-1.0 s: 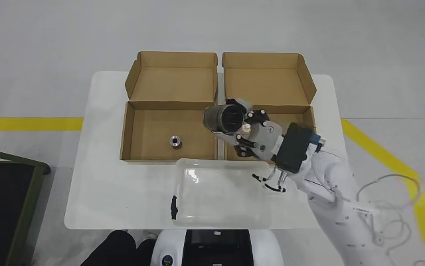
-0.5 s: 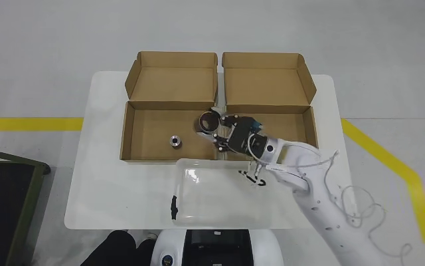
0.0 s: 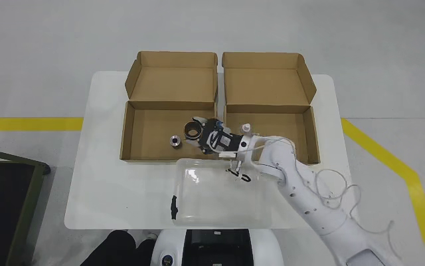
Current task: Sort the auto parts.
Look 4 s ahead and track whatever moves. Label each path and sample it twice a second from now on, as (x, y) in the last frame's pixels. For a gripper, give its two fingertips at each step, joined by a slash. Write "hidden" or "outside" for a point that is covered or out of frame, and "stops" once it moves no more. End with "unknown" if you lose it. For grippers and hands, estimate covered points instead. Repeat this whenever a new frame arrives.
robot's right gripper: (185, 140)/(193, 122) (184, 142)/(190, 126) (185, 141)/(191, 126) (184, 147)/(195, 120) (183, 145)/(200, 104) (213, 138)/(241, 94) (267, 143)/(304, 108) (301, 163)/(343, 135) (313, 171)/(356, 144)

